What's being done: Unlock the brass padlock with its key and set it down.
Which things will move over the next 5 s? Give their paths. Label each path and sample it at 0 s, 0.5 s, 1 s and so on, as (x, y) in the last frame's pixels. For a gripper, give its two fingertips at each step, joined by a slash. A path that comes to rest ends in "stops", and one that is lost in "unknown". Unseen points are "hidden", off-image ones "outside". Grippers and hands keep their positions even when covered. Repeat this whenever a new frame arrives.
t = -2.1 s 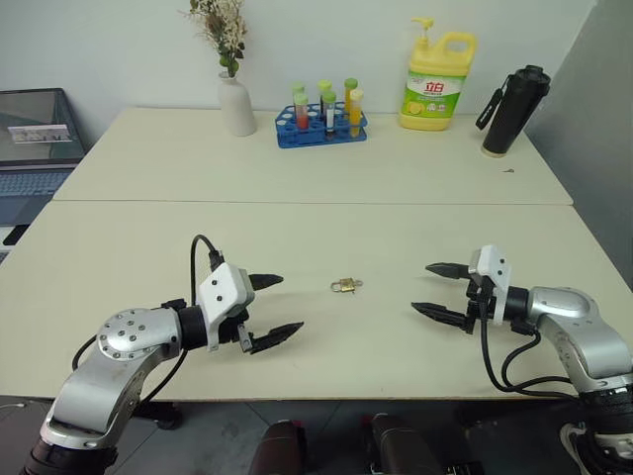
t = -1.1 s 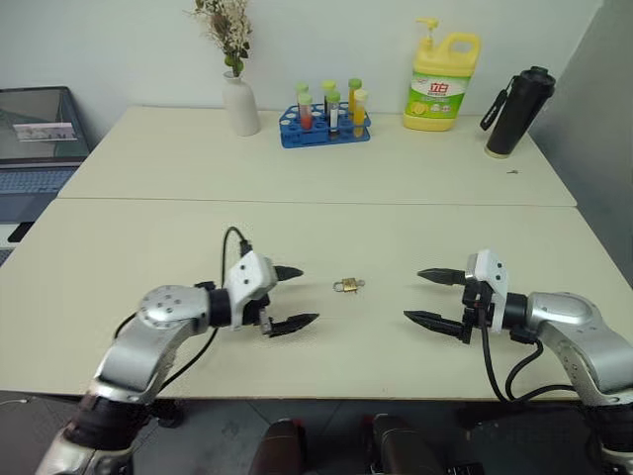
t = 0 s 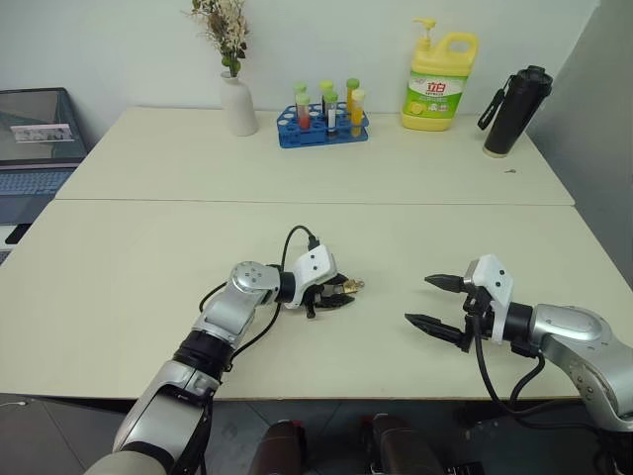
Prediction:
brass padlock: (346, 287) (358, 296) (373, 289) (368, 285) (367, 284) (366, 283) (363, 285) (364, 288) (367, 289) (366, 286) (363, 282)
small silver key: (359, 285) (370, 294) (390, 291) (385, 288) (385, 285) (383, 285) (380, 286) (380, 289) (384, 289) (384, 286) (381, 281)
left gripper: (349, 280)/(355, 299) (360, 289)/(363, 303) (381, 280)/(378, 298) (376, 276)/(370, 292) (376, 274)/(370, 290) (373, 274)/(368, 289) (370, 275)/(365, 291) (370, 279)/(365, 294) (374, 279)/(369, 295) (374, 276)/(369, 292) (371, 272)/(366, 288)
right gripper: (424, 279)/(405, 316) (425, 276)/(405, 314) (435, 273)/(414, 307) (408, 274)/(392, 307) (387, 280)/(379, 298) (378, 284)/(377, 291) (377, 283)/(375, 294) (377, 286)/(375, 295) (380, 288)/(379, 291) (379, 285)/(379, 288) (376, 280)/(376, 282)

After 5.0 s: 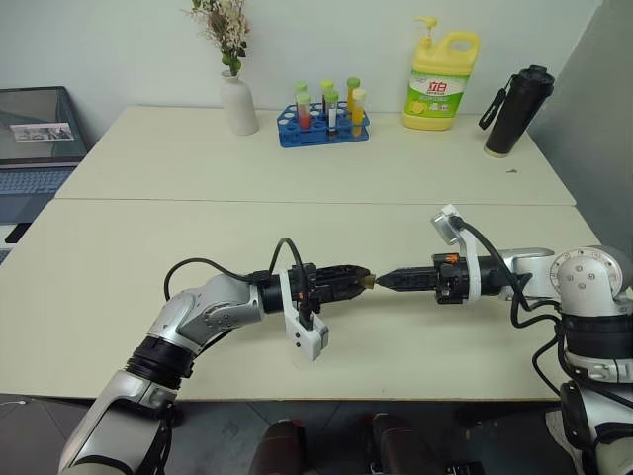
brass padlock: (363, 282) (361, 284) (362, 281) (362, 280) (361, 277) (368, 268) stops
left gripper: (371, 272)/(366, 288) (370, 274)/(365, 290) (371, 271)/(365, 288) (371, 271)/(365, 288) (359, 273)/(354, 308) (347, 244)/(355, 276) (356, 252)/(354, 256) (360, 272)/(358, 275) (362, 266)/(361, 269) (364, 260)/(364, 264) (367, 256)/(366, 260)
right gripper: (376, 280)/(376, 282) (375, 268)/(371, 295) (369, 271)/(360, 294) (365, 276)/(363, 286) (364, 274)/(361, 284) (372, 265)/(369, 275) stops

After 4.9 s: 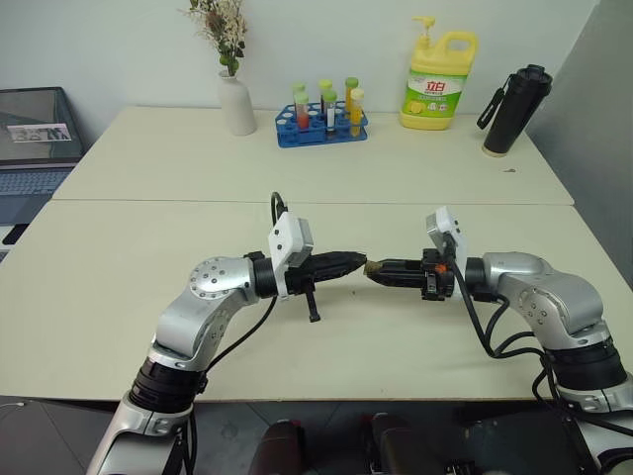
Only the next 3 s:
brass padlock: (366, 266) (366, 266) (367, 265) (369, 272) (364, 300) (362, 297) (368, 299)
left gripper: (367, 256)/(366, 260) (366, 256)/(366, 260) (359, 256)/(359, 262) (331, 272)/(334, 294) (318, 289)/(318, 346) (322, 289)/(323, 345) (320, 284)/(326, 339)
right gripper: (371, 264)/(367, 274) (371, 264)/(367, 274) (371, 265)/(368, 275) (373, 273)/(370, 284) (369, 302)/(366, 312) (366, 300)/(362, 308) (407, 290)/(392, 316)

